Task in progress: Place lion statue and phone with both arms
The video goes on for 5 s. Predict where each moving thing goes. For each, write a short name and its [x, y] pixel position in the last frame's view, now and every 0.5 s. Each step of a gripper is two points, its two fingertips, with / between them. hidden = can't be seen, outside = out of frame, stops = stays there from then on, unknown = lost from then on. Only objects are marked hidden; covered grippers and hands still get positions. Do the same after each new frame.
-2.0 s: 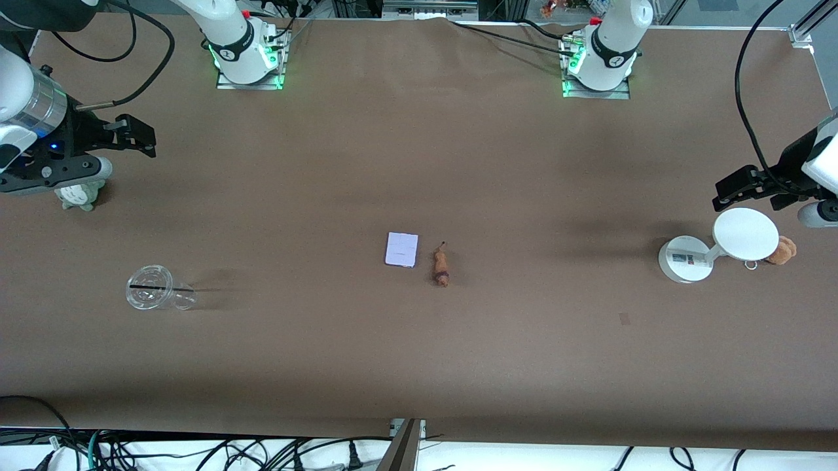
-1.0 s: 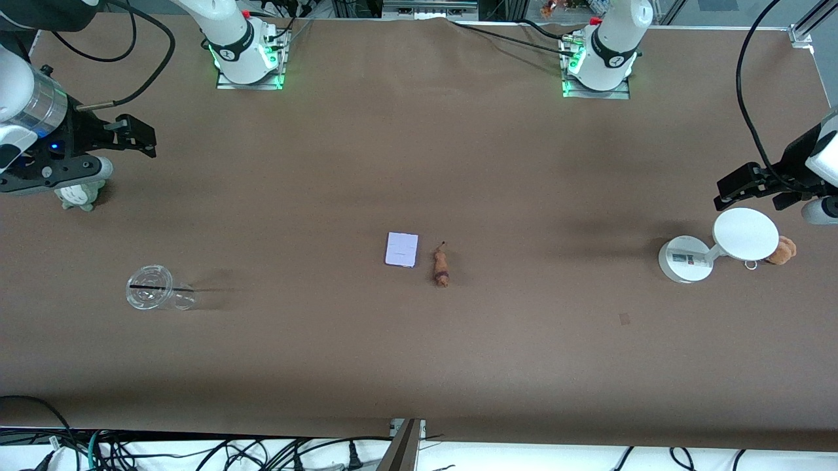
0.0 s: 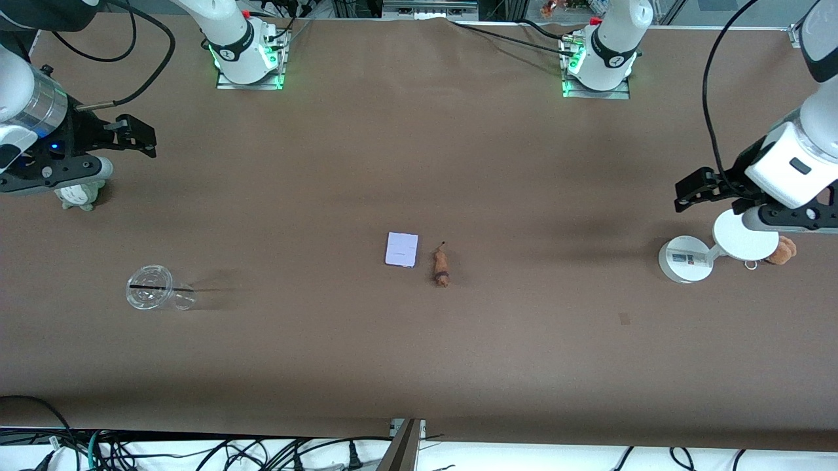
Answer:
brown lion statue: [441, 266] [441, 266] hidden hidden hidden hidden hidden hidden [649, 283] [645, 286] [642, 289]
robot's left gripper: [678, 206]/[731, 208] [573, 223]/[620, 222] [478, 258]/[518, 254] [426, 263]/[462, 259] [431, 276]/[463, 271] [446, 287]/[460, 285] [545, 298]/[561, 299] [638, 298]/[654, 301] [643, 295]/[657, 298] [636, 293]/[660, 298] [643, 276]/[680, 286]
robot's right gripper: [97, 164]/[152, 153] [98, 164]/[152, 153] [98, 164]/[152, 153] [98, 164]/[152, 154] [98, 164]/[152, 154] [99, 164]/[153, 153] [117, 176]/[168, 164] [173, 190]/[219, 178] [286, 216]/[329, 215] [366, 248]/[402, 252] [378, 256]/[412, 259]

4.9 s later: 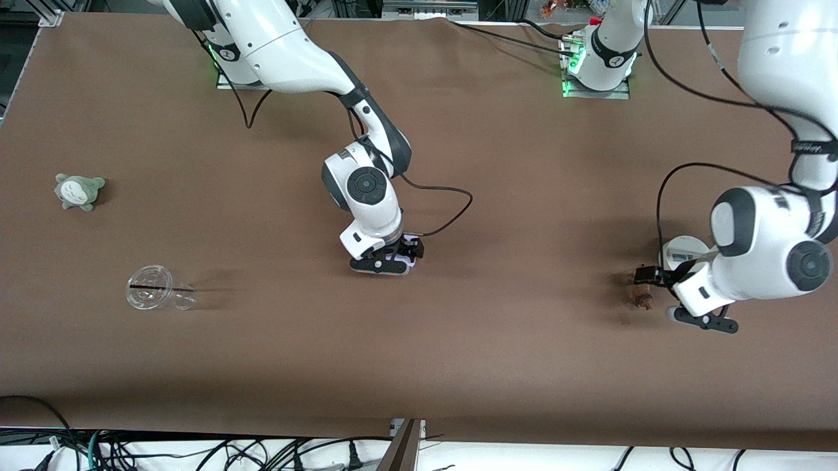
lavender folded phone: [402, 250] [402, 250] [402, 250] [402, 250] [349, 268] [273, 283] [234, 285] stops
robot's left gripper: [638, 280]/[675, 289] [690, 236]/[737, 249] [746, 193]/[799, 205] [743, 202]/[798, 210] [731, 206]/[785, 206] [743, 206]/[798, 206] stops
robot's right gripper: [378, 256]/[411, 259] [385, 252]/[419, 254] [387, 251]/[420, 253] [386, 253]/[415, 254] [338, 271]/[369, 271] [253, 286]/[284, 284] [214, 289]/[244, 286] [216, 291]/[248, 287] [186, 288]/[226, 283] [134, 223]/[181, 217] [90, 189]/[142, 185]

